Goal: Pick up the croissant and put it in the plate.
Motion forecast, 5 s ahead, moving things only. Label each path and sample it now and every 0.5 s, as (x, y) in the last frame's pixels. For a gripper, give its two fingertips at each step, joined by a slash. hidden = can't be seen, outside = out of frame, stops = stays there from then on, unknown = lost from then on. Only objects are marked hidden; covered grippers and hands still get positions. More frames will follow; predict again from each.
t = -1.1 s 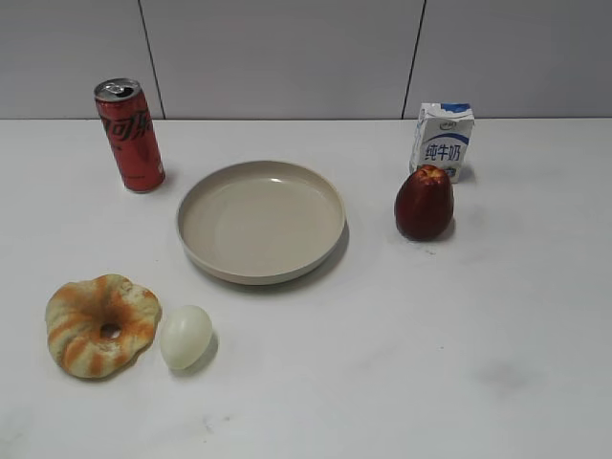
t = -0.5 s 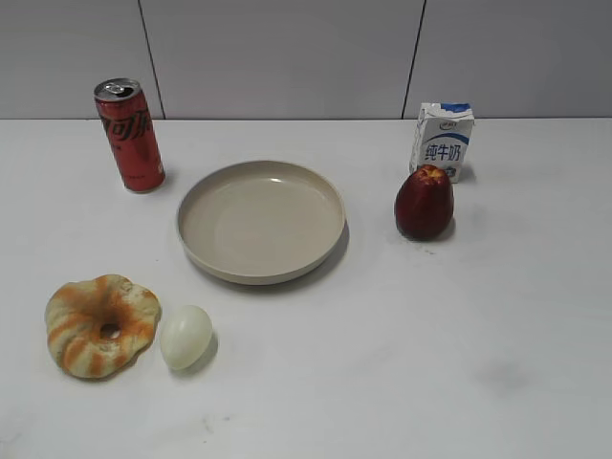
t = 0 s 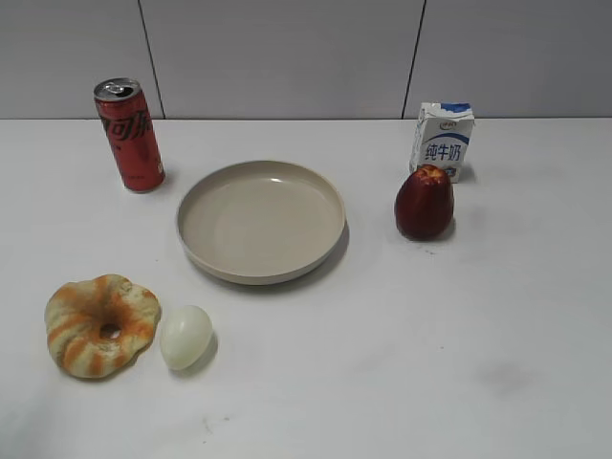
ring-shaped orange-striped croissant: (102, 326) (102, 326) (103, 328) (135, 226) (189, 151) (241, 209) (248, 225) stops
robot's left gripper: outside (12, 262)/(66, 274) (62, 313)/(107, 330) (83, 283)/(96, 287) (182, 140)/(194, 143) (218, 206)/(258, 217) (184, 121)/(231, 134) outside/(21, 68) outside outside outside

